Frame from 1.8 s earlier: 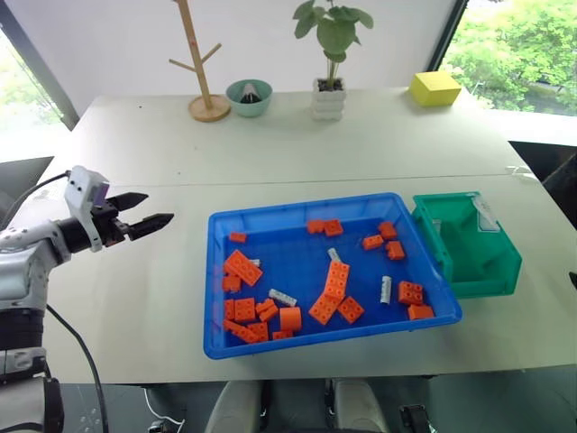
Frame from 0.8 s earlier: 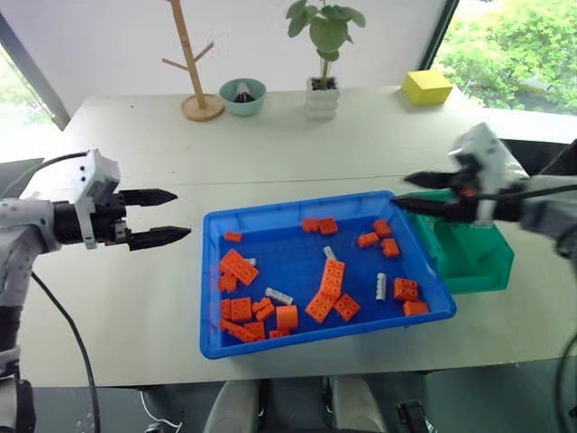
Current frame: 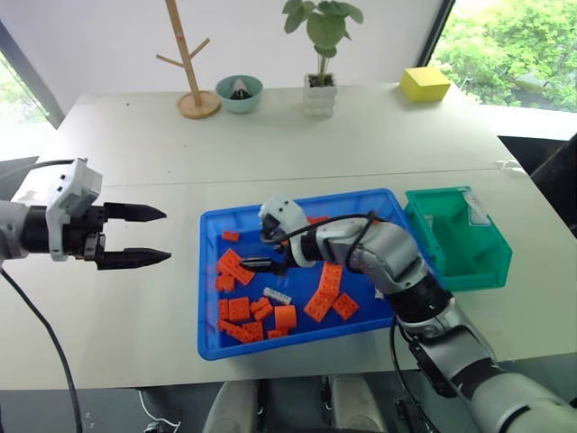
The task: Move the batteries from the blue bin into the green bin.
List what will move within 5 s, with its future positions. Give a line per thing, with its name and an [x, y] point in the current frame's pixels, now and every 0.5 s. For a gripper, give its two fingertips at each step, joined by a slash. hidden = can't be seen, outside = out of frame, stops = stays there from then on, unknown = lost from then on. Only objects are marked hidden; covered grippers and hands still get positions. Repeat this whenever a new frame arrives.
grey battery: hidden hidden [235, 265] [235, 269] [230, 274] [229, 275] [230, 274] [240, 267] [244, 265] [287, 233] [395, 203]
long orange brick: [236, 266] [236, 265] [244, 258] [252, 258] [258, 260] [257, 260] [257, 260] hidden hidden hidden [277, 246]
left gripper: [167, 216]/[171, 255] [170, 228]/[171, 271] [181, 225]/[186, 266] [186, 220]/[193, 260] [188, 217]/[195, 258] [186, 219]/[191, 260] [182, 220]/[188, 261] [183, 219]/[189, 260] [184, 218]/[189, 259] [188, 218]/[192, 260] [198, 213]/[201, 255]
right gripper: [238, 262]/[252, 244] [224, 281]/[238, 256] [234, 273]/[241, 254] [236, 269]/[246, 251] [239, 265]/[251, 247] [227, 278]/[238, 257] [222, 291]/[233, 267] [230, 283]/[242, 261] [236, 275]/[245, 261] [282, 237]/[288, 230] [388, 202]/[396, 195]

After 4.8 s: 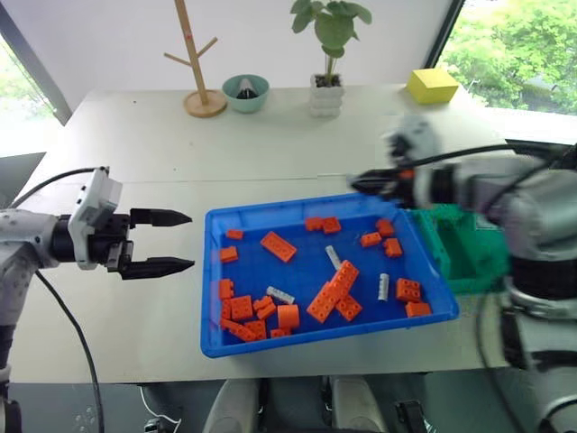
grey battery: [356, 181] [453, 235] [451, 240] [448, 245] [447, 248] [452, 251] [457, 254] hidden hidden hidden hidden
grey battery: [280, 296] [277, 296] [277, 296] [277, 295] [292, 273] [333, 219] [403, 194] hidden hidden hidden hidden
grey battery: [334, 258] [329, 257] hidden hidden hidden hidden [337, 259] [336, 258] [336, 258] [334, 258] [355, 246]
left gripper: [193, 220]/[196, 262] [205, 202]/[210, 244] [204, 210]/[209, 252] [204, 217]/[209, 260] [204, 220]/[208, 263] [205, 216]/[209, 259] [208, 212]/[211, 256] [210, 210]/[213, 253] [212, 207]/[215, 250] stops
right gripper: [350, 185]/[355, 179] [444, 226]/[458, 219] [375, 259]/[386, 243] [305, 292]/[314, 267] [288, 283]/[296, 259] [327, 223]/[334, 210] [391, 200]/[396, 193] [362, 218]/[372, 208] [332, 237]/[348, 223] [318, 260]/[333, 248] [348, 247]/[356, 240]

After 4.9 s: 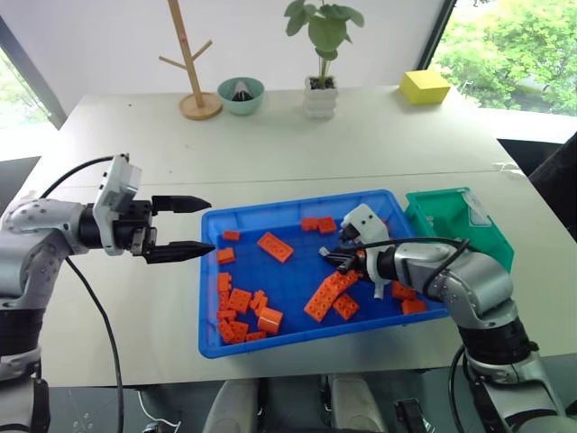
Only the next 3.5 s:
grey battery: [331, 256] [453, 203] hidden hidden hidden hidden hidden hidden
grey battery: [380, 285] [383, 288] [382, 287] [384, 288] [387, 290] [405, 280] [438, 247] [471, 213]
long orange brick: [275, 247] [279, 247] [278, 247] [280, 247] [284, 248] [287, 250] stops
long orange brick: [342, 279] [346, 280] [345, 279] [347, 280] [350, 282] stops
blue bin: [320, 272] [325, 272] [323, 272] [325, 273] [329, 274] [333, 277] stops
right gripper: [324, 258]/[332, 251] [444, 204]/[452, 198] [406, 221]/[424, 209] [365, 261]/[390, 246] [368, 283]/[390, 269] [385, 281]/[406, 268] [422, 245]/[437, 237] [460, 210]/[467, 206]

